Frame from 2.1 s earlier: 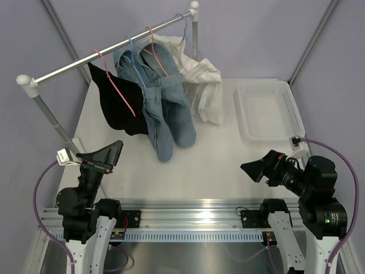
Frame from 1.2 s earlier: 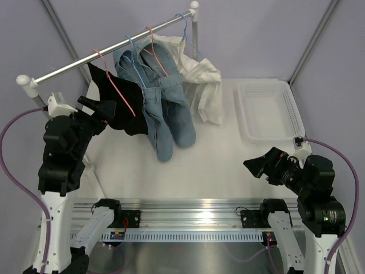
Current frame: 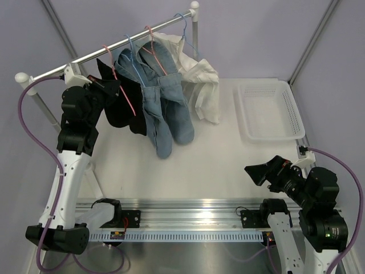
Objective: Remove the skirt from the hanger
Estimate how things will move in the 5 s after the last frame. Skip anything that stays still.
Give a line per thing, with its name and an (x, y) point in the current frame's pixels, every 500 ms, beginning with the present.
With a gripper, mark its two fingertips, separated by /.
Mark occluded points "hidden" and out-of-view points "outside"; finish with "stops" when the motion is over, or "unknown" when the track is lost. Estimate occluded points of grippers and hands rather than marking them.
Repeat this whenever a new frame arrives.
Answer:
black skirt: (123, 100) (124, 99) (123, 103) (128, 123) (125, 135) (125, 138) (125, 142) (126, 143) (126, 142) (133, 148) (152, 170)
pink wire hanger: (119, 83) (120, 82) (117, 88) (123, 108) (121, 120) (121, 124) (121, 128) (122, 130) (123, 132) (130, 147) (149, 188)
robot's left gripper: (118, 81)/(118, 81) (120, 78)/(120, 78) (117, 85)/(117, 85) (124, 104)/(124, 104) (121, 117)/(121, 117) (123, 125)/(123, 125) (122, 127)/(122, 127) (122, 128)/(122, 128) (122, 128)/(122, 128) (124, 120)/(124, 120) (117, 108)/(117, 108)
robot's right gripper: (247, 167)/(262, 171) (245, 169)/(260, 173) (242, 165)/(255, 169) (233, 146)/(242, 147) (177, 157)/(190, 154) (135, 159)/(148, 157) (127, 167)/(141, 165) (133, 169)/(146, 167) (139, 168)/(139, 168) (142, 179)/(142, 179) (155, 187)/(155, 187)

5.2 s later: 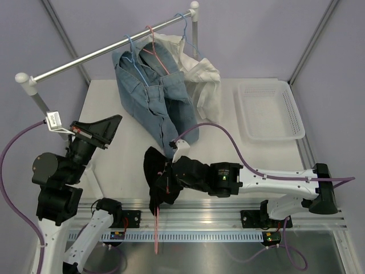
black skirt: (161, 180) (163, 177) (164, 177) (165, 177) (165, 176) (166, 176) (162, 173) (164, 168) (176, 158) (226, 122) (264, 88)
pink wire hanger: (158, 208) (163, 203) (164, 203) (166, 203) (167, 203) (164, 205) (154, 201) (156, 197) (160, 190) (162, 169) (163, 152)
buttoned denim skirt: (147, 104) (144, 103) (144, 103) (144, 103) (144, 103) (145, 104) (145, 103) (145, 103) (146, 103) (143, 103) (139, 99)
robot's left gripper: (120, 114)/(120, 114) (144, 141)/(145, 141) (159, 176)/(164, 177) (161, 193)/(169, 195) (166, 194)/(173, 195) (171, 199)/(171, 199) (163, 195)/(163, 195) (160, 183)/(160, 183) (172, 194)/(172, 194) (173, 172)/(173, 172) (170, 159)/(170, 159)
robot's right gripper: (158, 182)/(158, 182) (176, 178)/(176, 178) (180, 180)/(180, 180) (182, 177)/(182, 177) (183, 179)/(183, 179) (185, 177)/(185, 177) (189, 177)/(189, 177) (188, 186)/(188, 186) (200, 156)/(200, 156) (255, 96)/(255, 96) (289, 33)/(289, 33)

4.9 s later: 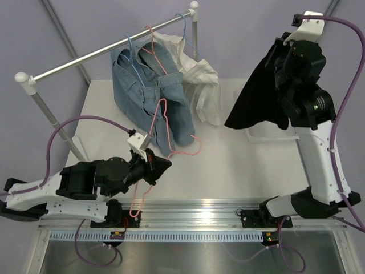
black skirt: (263, 95) (265, 76) (265, 84) (258, 103) (255, 113) stops
pink wire hanger: (163, 153) (164, 149) (169, 145) (172, 142) (172, 138) (168, 134) (166, 133) (167, 131) (176, 130) (188, 120) (166, 107)
buttoned denim skirt: (141, 103) (136, 94) (140, 103) (141, 102) (140, 101) (139, 101) (140, 101) (135, 100) (137, 100) (142, 103) (144, 104)
robot's left gripper: (171, 162)/(171, 162) (174, 153)/(174, 153) (175, 150)/(175, 150) (180, 138)/(180, 138) (181, 135)/(181, 135) (168, 127)/(168, 127) (169, 128)/(169, 128) (172, 124)/(172, 124) (163, 135)/(183, 133) (172, 160)/(182, 166) (172, 187)/(183, 191)
robot's right gripper: (277, 48)/(277, 48) (292, 30)/(292, 30) (273, 58)/(276, 59) (255, 93)/(274, 101) (203, 155)/(219, 150) (170, 174)/(188, 166) (170, 172)/(184, 165) (171, 171)/(175, 169) (188, 171)/(188, 171) (203, 172)/(203, 172) (195, 151)/(195, 151)

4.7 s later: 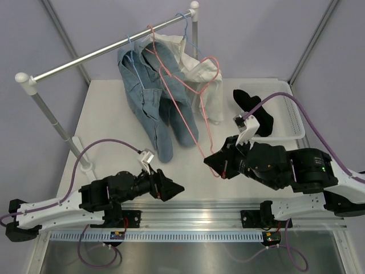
pink wire hanger: (192, 111) (143, 103) (105, 114) (104, 100) (92, 99) (85, 103) (93, 98) (88, 101) (95, 98) (95, 99) (99, 99)
robot's left gripper: (173, 181)/(183, 187) (173, 191)/(186, 194) (174, 199)/(188, 200) (173, 199)/(187, 201) (174, 200)/(188, 202) (174, 201)/(187, 202) stops
robot's right gripper: (206, 159)/(206, 159) (167, 157)/(167, 157) (132, 159)/(132, 159) (122, 139)/(122, 139) (114, 136)/(114, 136) (108, 139)/(108, 139) (107, 140)/(121, 133) (144, 95)/(159, 91) (143, 113)/(156, 107) (152, 110)/(153, 109) (155, 105)/(156, 104)

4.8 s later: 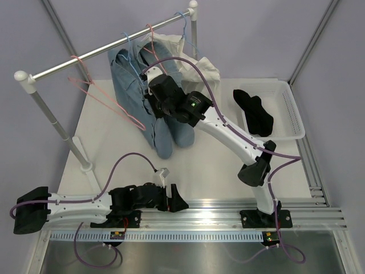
pink wire hanger: (102, 100) (92, 96) (93, 96) (96, 97) (95, 99) (93, 101) (94, 100) (95, 98) stops
buttoned denim skirt: (140, 102) (154, 109) (157, 111) (157, 111) (168, 120) (198, 149) (216, 177) (209, 180) (203, 181) (195, 177) (182, 170)
blue wire hanger: (132, 64) (136, 62) (135, 60) (136, 57) (150, 68) (183, 104) (194, 131) (188, 141) (183, 145) (180, 140) (174, 135)
robot's left gripper: (175, 204)/(188, 205) (174, 203)/(187, 205) (174, 204)/(186, 206) (175, 204)/(187, 207) (182, 198)/(190, 204) (187, 174)/(191, 188) (180, 136)/(198, 145) (173, 123)/(192, 131) (186, 126)/(186, 126) (183, 122)/(183, 122) (178, 117)/(178, 117)
robot's right gripper: (154, 108)/(155, 107) (158, 99)/(159, 98) (158, 96)/(159, 95) (154, 94)/(155, 94) (173, 101)/(174, 100) (210, 138)/(211, 138) (224, 163)/(225, 162) (219, 171)/(219, 171) (218, 173)/(218, 172) (215, 173)/(226, 161) (222, 176)/(234, 164)

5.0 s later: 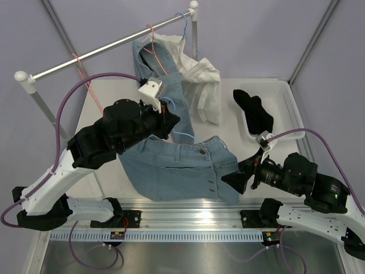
pink wire hanger: (95, 97) (107, 95) (108, 91) (112, 93) (106, 91) (111, 92) (112, 92) (114, 90) (115, 92) stops
buttoned denim skirt: (181, 169) (177, 171) (208, 167) (219, 154) (200, 163) (256, 90) (272, 73) (270, 83) (267, 99) (266, 108) (266, 108)
blue wire hanger: (174, 135) (169, 135) (192, 133) (176, 137) (191, 167) (192, 188) (193, 195) (194, 197) (192, 197) (189, 193) (185, 184)
robot's left gripper: (178, 117)/(178, 117) (169, 115)/(169, 116) (167, 116)/(167, 116) (154, 107)/(155, 107) (178, 118)/(178, 118) (177, 149)/(177, 149) (187, 171)/(187, 171) (194, 172)/(194, 172) (191, 172)/(191, 172) (187, 165)/(187, 165) (187, 156)/(187, 156)
robot's right gripper: (222, 177)/(234, 165) (228, 171)/(228, 171) (269, 165)/(269, 165) (269, 160)/(269, 160) (209, 138)/(209, 138) (278, 45)/(278, 45) (299, 21)/(299, 21) (301, 49)/(301, 49) (268, 102)/(274, 106) (257, 79)/(274, 88) (218, 164)/(226, 158)

